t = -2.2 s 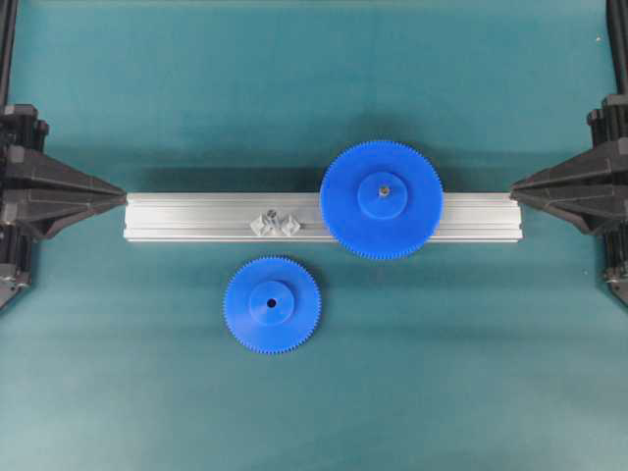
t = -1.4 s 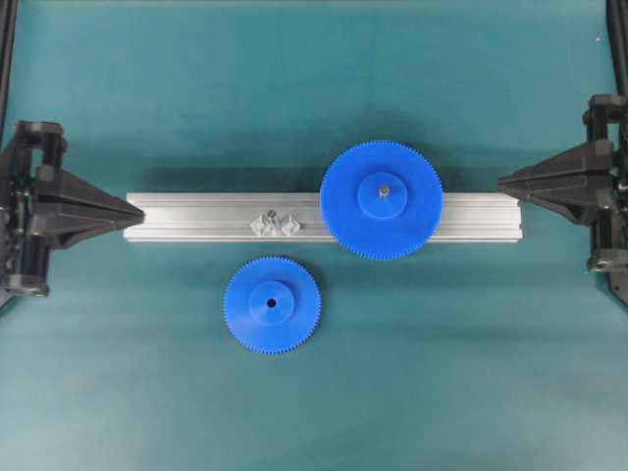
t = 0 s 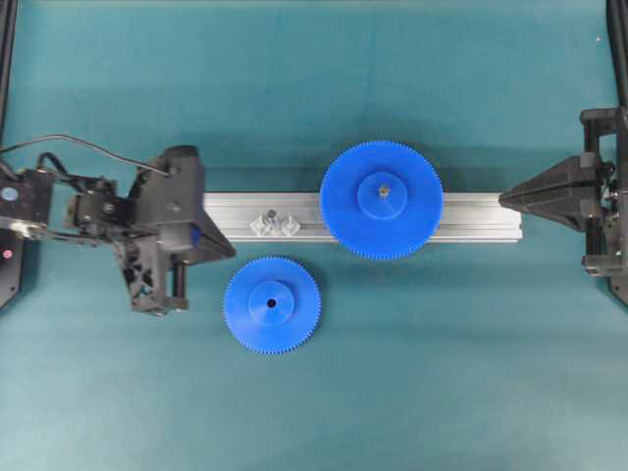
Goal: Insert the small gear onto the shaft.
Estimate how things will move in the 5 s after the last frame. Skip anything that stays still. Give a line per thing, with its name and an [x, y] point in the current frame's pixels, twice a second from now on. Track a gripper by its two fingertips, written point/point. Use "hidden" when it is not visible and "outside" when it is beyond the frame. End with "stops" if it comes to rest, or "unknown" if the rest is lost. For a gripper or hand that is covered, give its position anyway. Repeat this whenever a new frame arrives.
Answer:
robot's left gripper: [231, 251]/[231, 255] [250, 276]/[249, 280] [265, 281]/[265, 284] [272, 294]/[272, 298] [278, 298]/[278, 302] [277, 299]/[277, 302] [276, 299]/[276, 303] [277, 298]/[276, 305] [280, 270]/[277, 335] stops

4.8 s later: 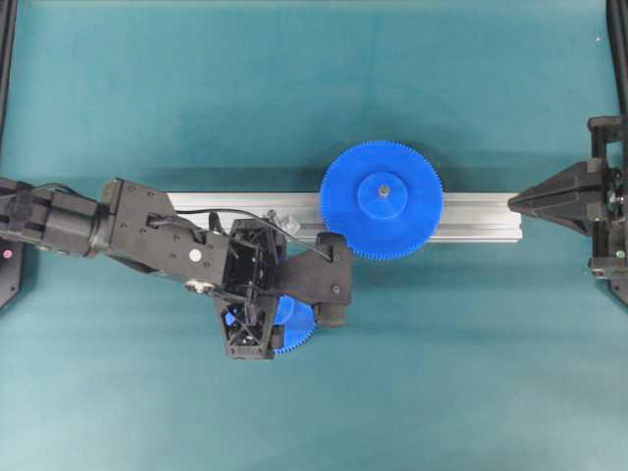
small blue gear: [272, 304] [272, 304] [272, 304] [272, 304] [272, 304] [272, 304] [272, 304] [274, 299] [280, 287] [283, 272] [280, 250]
robot's left gripper: [279, 271]/[276, 336] [275, 273]/[272, 336] [277, 274]/[275, 337] [277, 274]/[275, 337] [275, 279]/[276, 330] [271, 281]/[267, 329] [274, 281]/[270, 329] [284, 280]/[280, 329] [291, 268]/[285, 321] [283, 239]/[278, 295] [284, 193]/[279, 250]

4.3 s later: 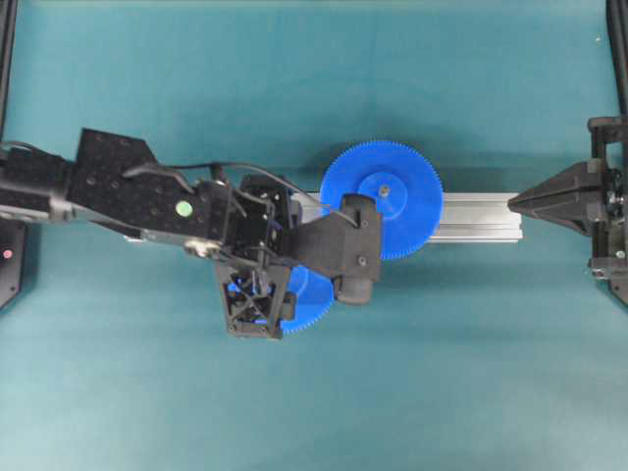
small blue gear: [284, 280] [281, 257] [278, 235] [275, 217] stops
robot's left gripper: [291, 248]/[287, 303] [283, 201]/[280, 257] [284, 178]/[279, 234] [279, 182]/[274, 236] [275, 188]/[271, 240] [277, 187]/[272, 239] [282, 187]/[277, 237] [280, 182]/[274, 232] [274, 183]/[268, 232] [277, 183]/[272, 232] [271, 183]/[266, 233]

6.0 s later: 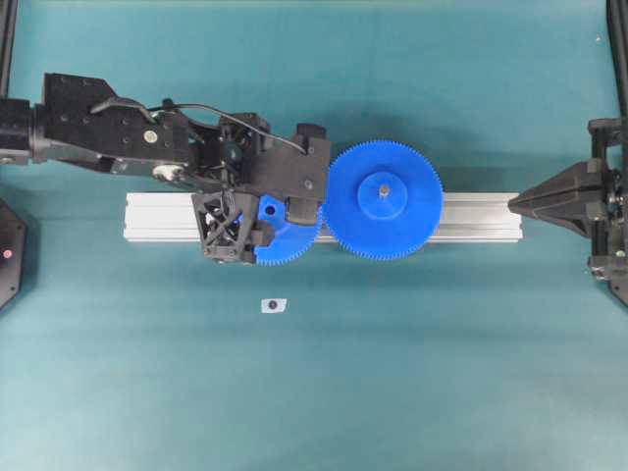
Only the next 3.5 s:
robot's left gripper: [268, 185]/[263, 234] [268, 181]/[262, 238] [268, 179]/[262, 238] [275, 164]/[269, 231] [280, 151]/[274, 221] stops

